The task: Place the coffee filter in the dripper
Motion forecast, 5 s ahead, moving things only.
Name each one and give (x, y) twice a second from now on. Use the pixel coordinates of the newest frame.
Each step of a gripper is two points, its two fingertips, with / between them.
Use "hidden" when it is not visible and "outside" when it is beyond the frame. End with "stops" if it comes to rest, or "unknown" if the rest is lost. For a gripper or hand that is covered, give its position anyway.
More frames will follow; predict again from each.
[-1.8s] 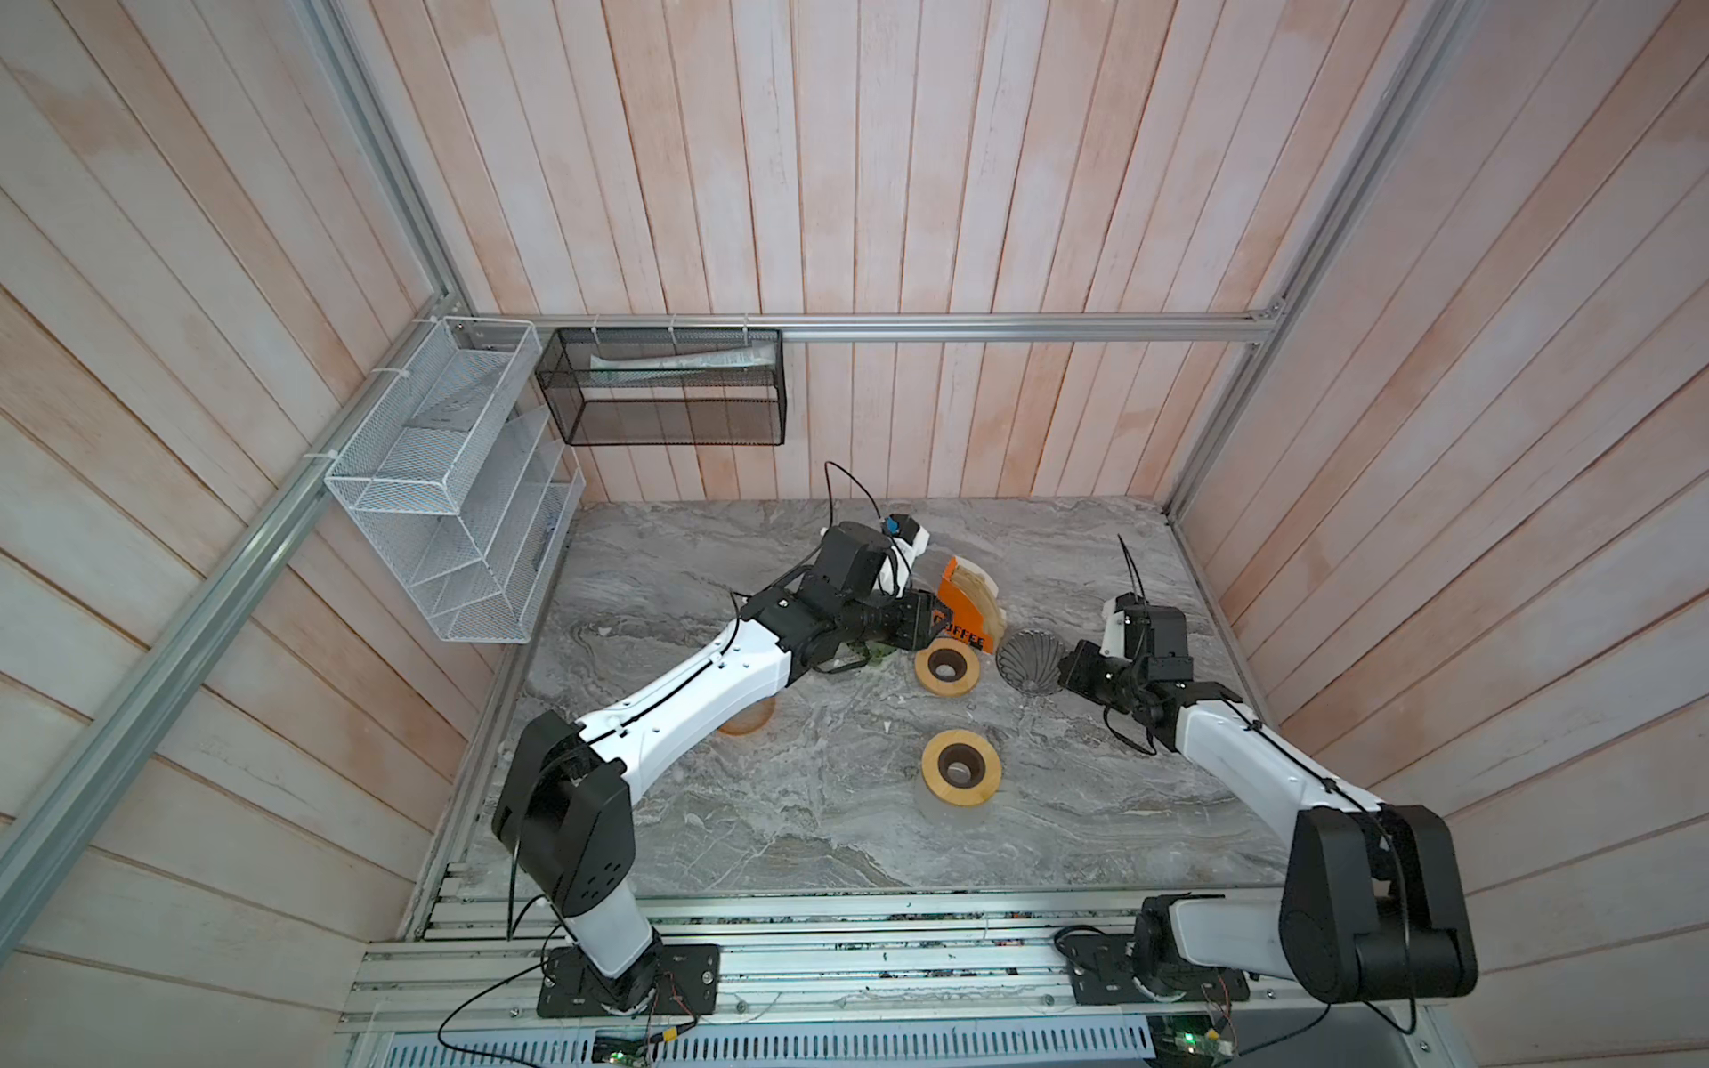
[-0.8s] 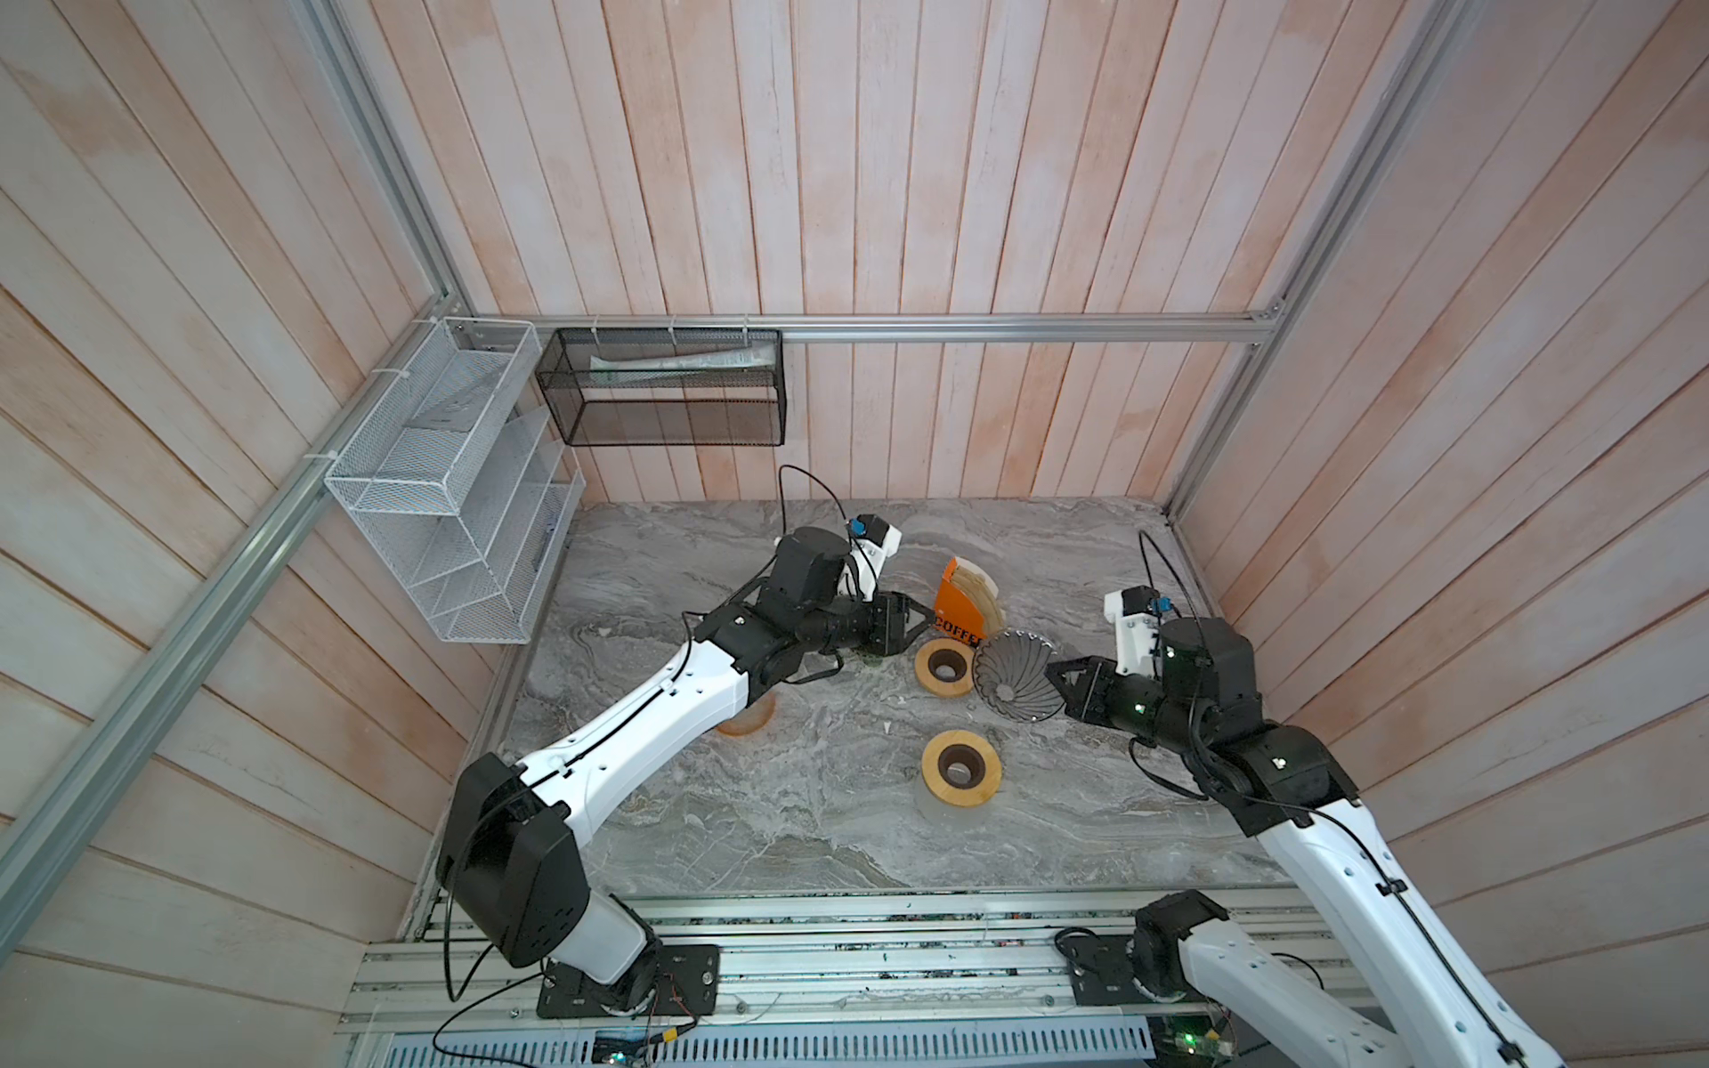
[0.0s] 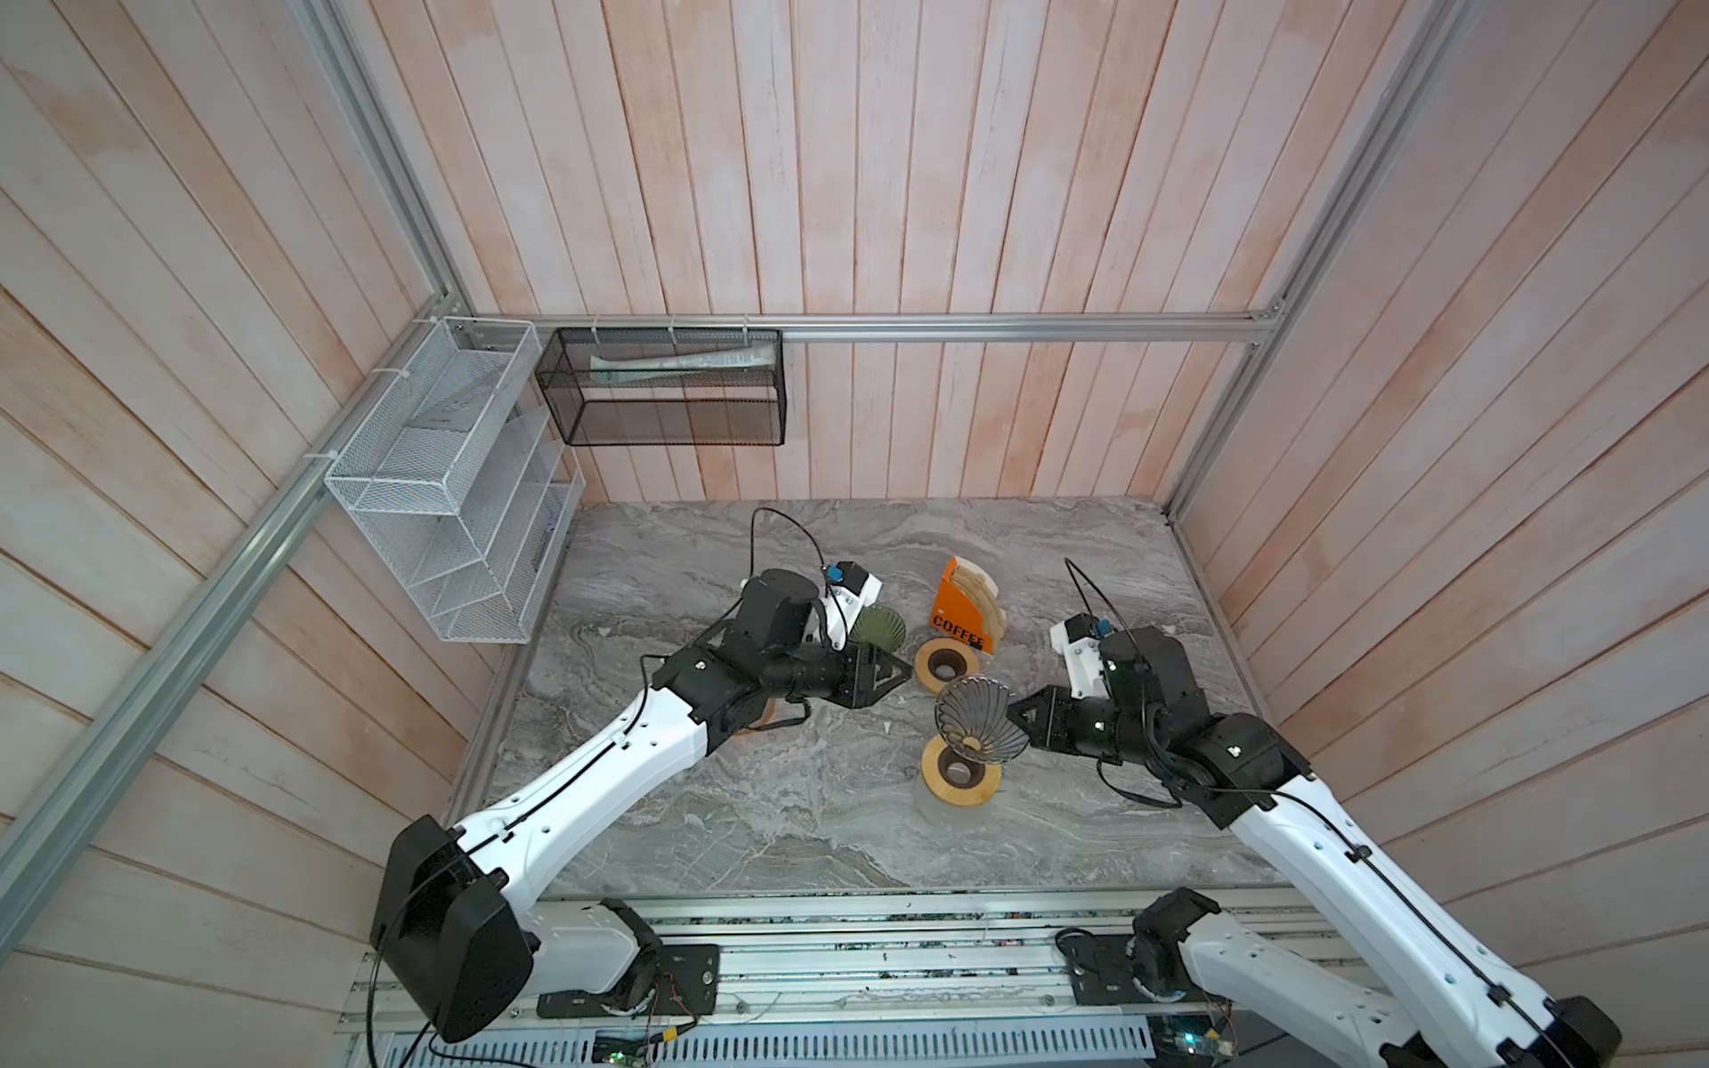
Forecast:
left gripper: (913, 665)/(908, 676) (912, 672)/(906, 681) (912, 682)/(906, 690) (914, 702)/(909, 710) (928, 724)/(922, 733) stops

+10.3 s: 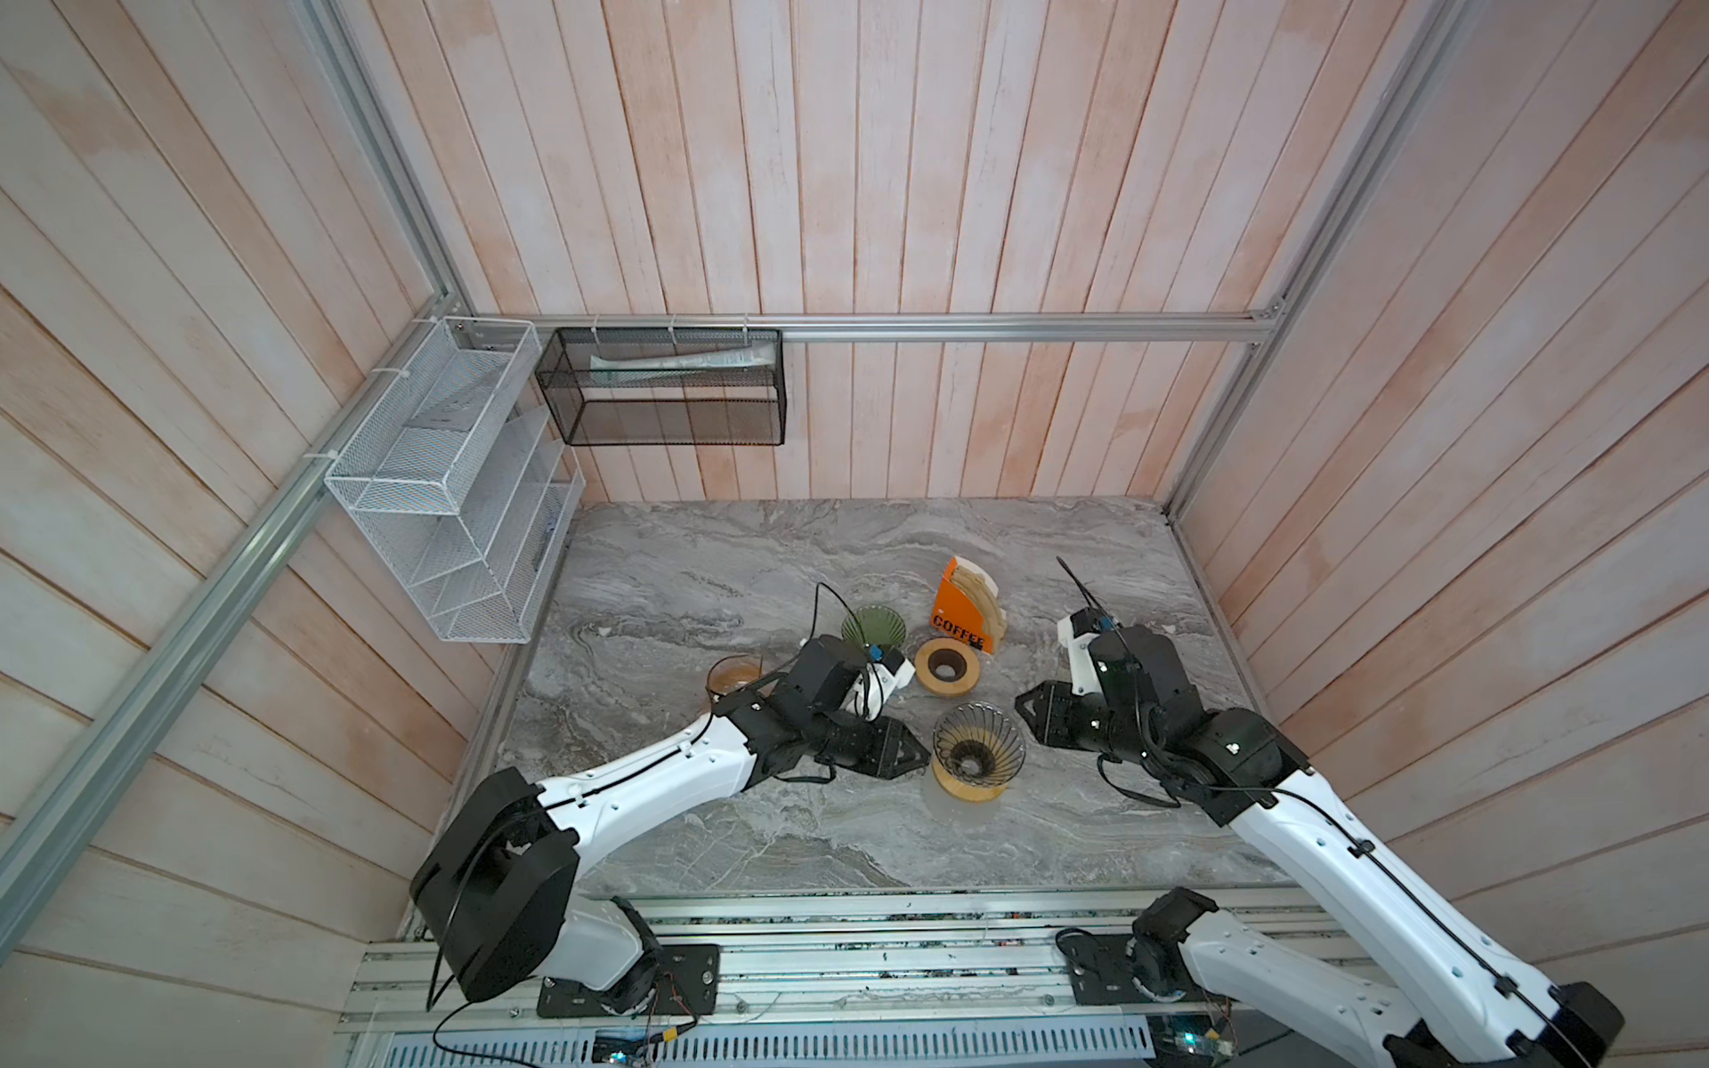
left gripper: (929, 756)/(924, 766) (894, 670)/(889, 678) (906, 631)/(900, 641) (907, 618)/(902, 629) (897, 620)/(892, 631) (887, 627)/(881, 637) stops
right gripper: (1015, 697)/(1020, 716) (1039, 627)/(1044, 646) (1034, 610)/(1041, 629) (1004, 602)/(1013, 621) (974, 585)/(984, 603) (961, 579)/(972, 598) stops

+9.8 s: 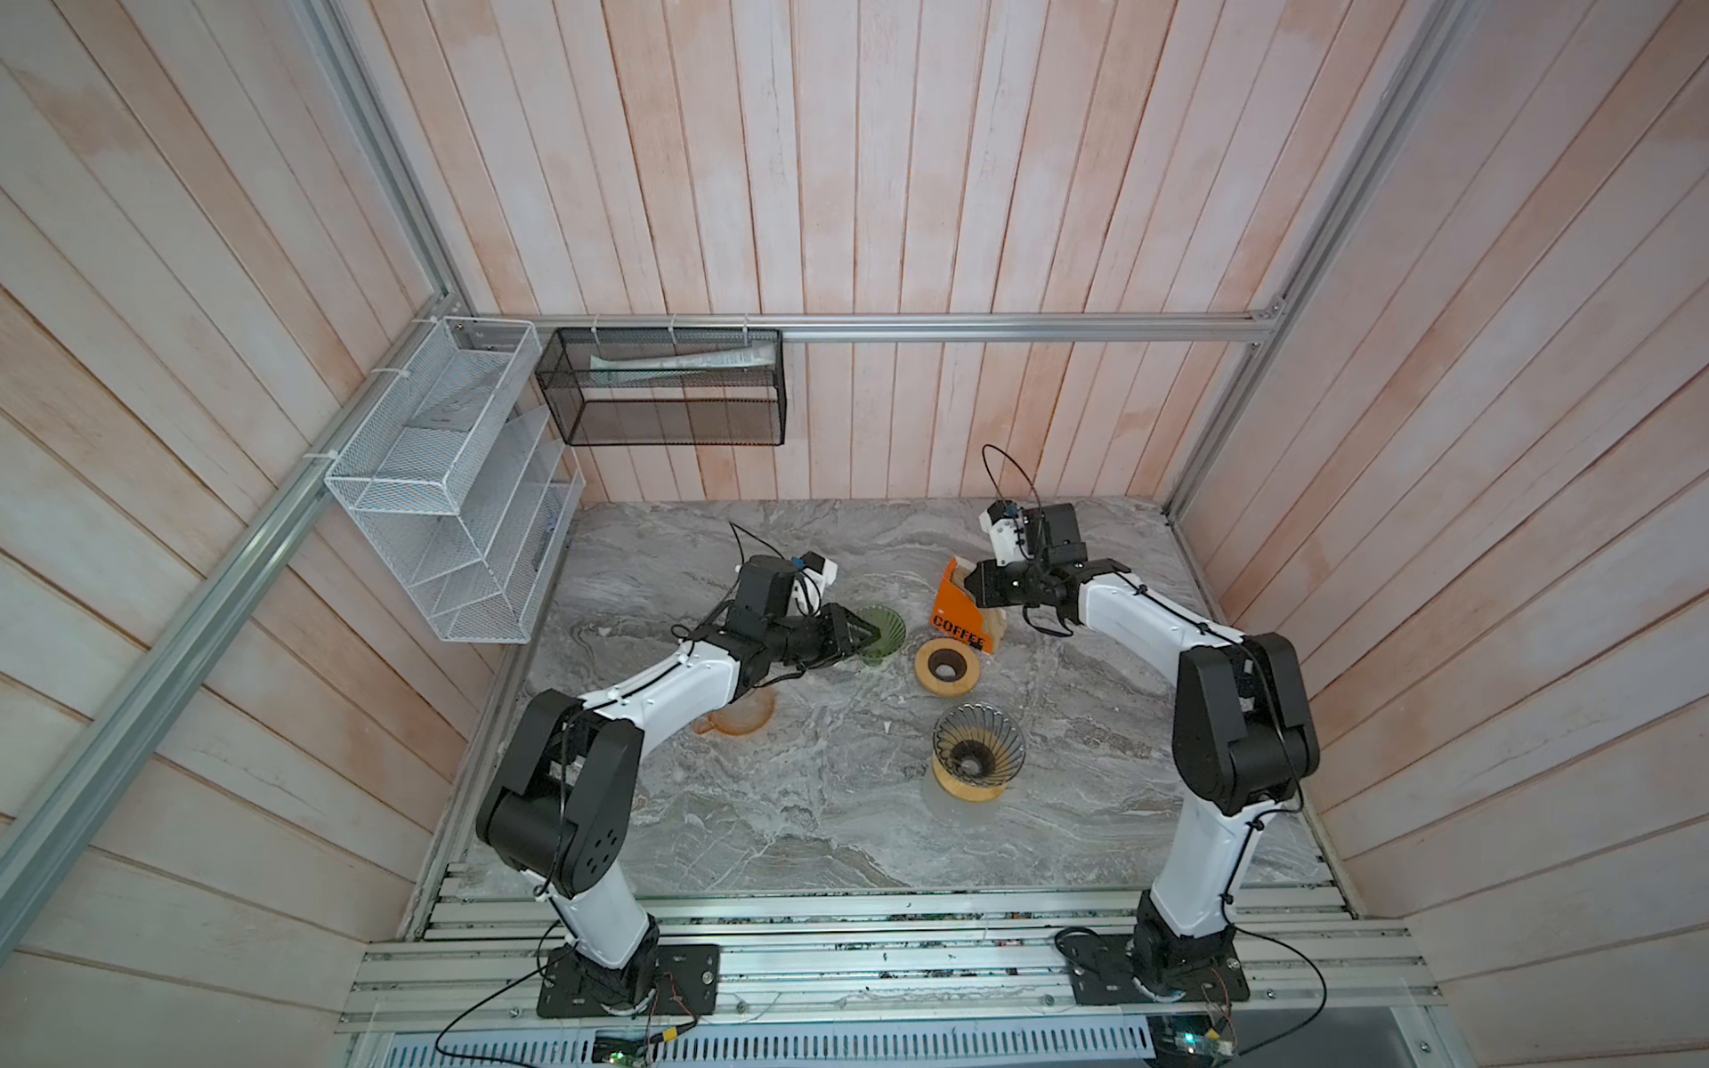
brown paper coffee filter: (977, 598) (977, 598) (977, 598) (977, 598) (979, 596) (982, 593) (985, 593) (991, 587) (1017, 582) (1033, 635) (1023, 678)
right gripper: (961, 577)/(972, 595) (961, 577)/(972, 595) (963, 580)/(970, 594) (966, 581)/(971, 591) (971, 573)/(974, 584) (976, 565)/(981, 576) (986, 559)/(989, 570) (1004, 547)/(1007, 558) (1036, 558)/(1039, 569) (1052, 609)/(1055, 619) (1033, 649)/(1039, 659)

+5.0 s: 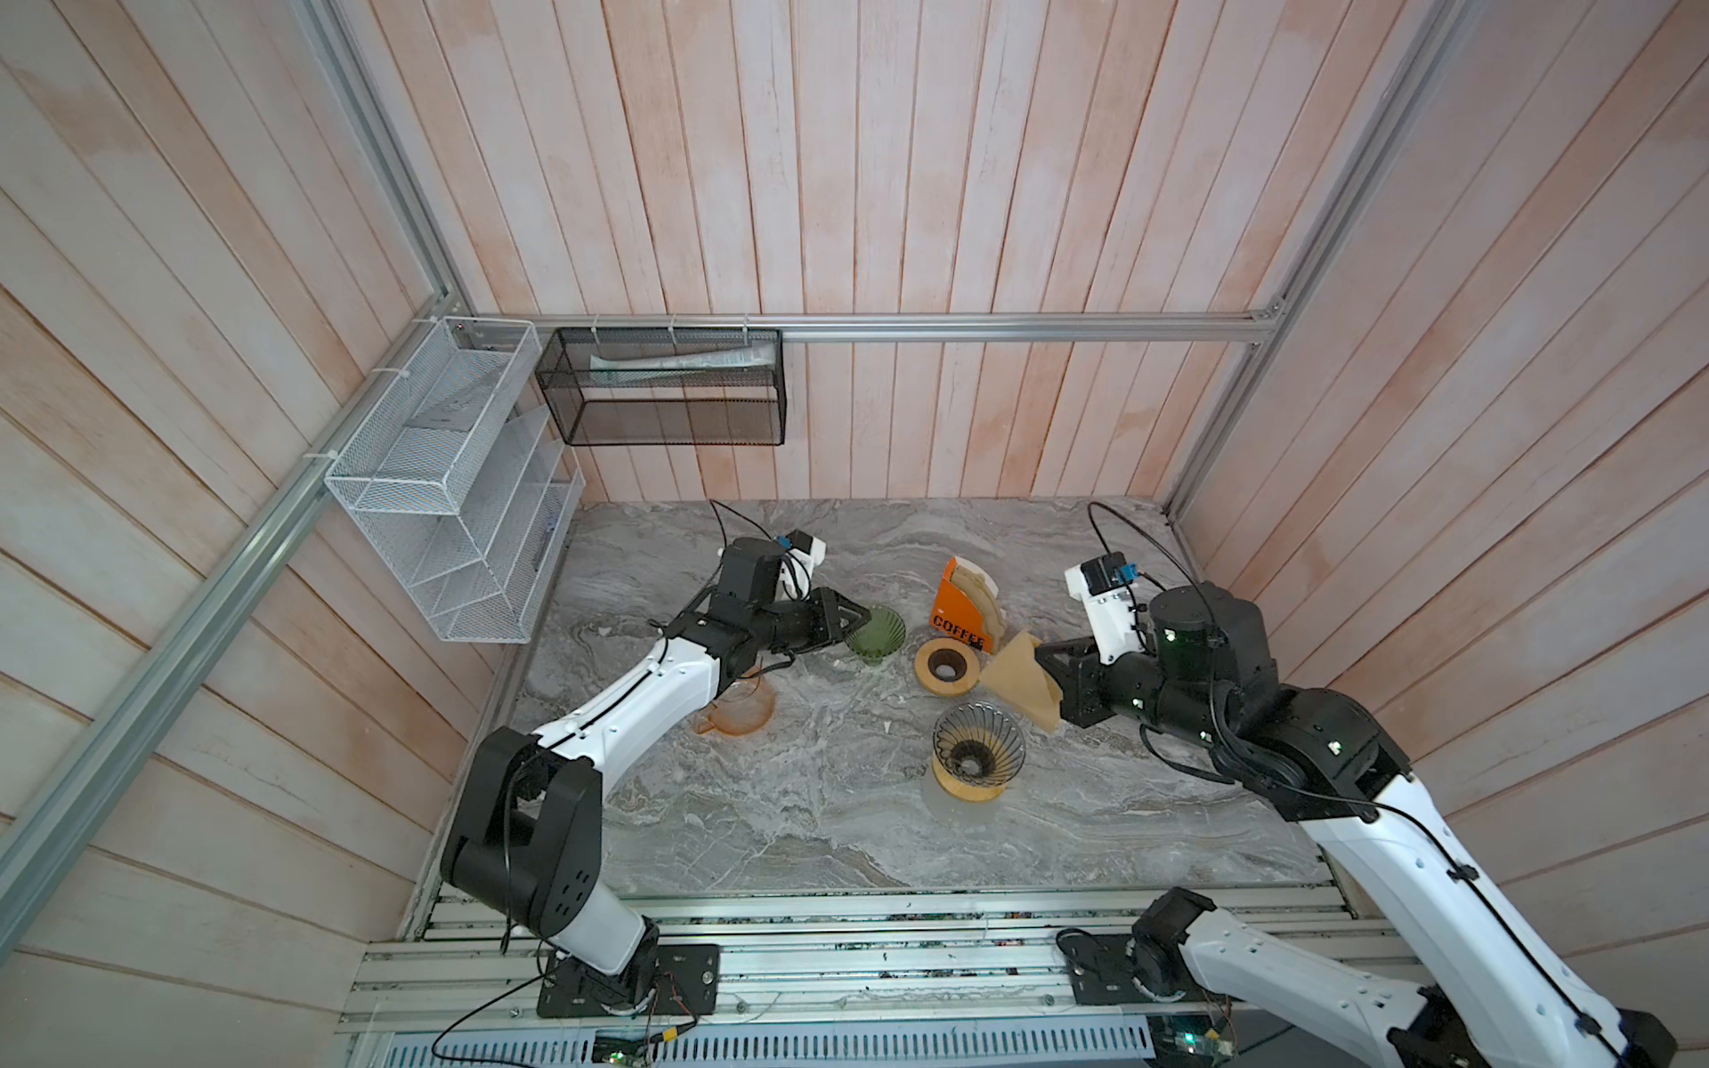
brown paper coffee filter: (1023, 678) (1007, 718) (1009, 737) (999, 734) (991, 732) stops
left gripper: (871, 611)/(865, 622) (865, 611)/(860, 622) (865, 617)/(860, 627) (865, 617)/(860, 627) (872, 615)/(867, 626) (941, 668)/(936, 678) (998, 709)/(990, 720) (986, 729)/(976, 742) stops
right gripper: (1033, 649)/(1039, 659) (1012, 684)/(1017, 694) (988, 702)/(993, 713) (964, 686)/(980, 718) (975, 650)/(998, 687) (1017, 668)/(1031, 700) (1016, 682)/(1026, 705) (996, 696)/(1005, 711) (987, 703)/(996, 716) stops

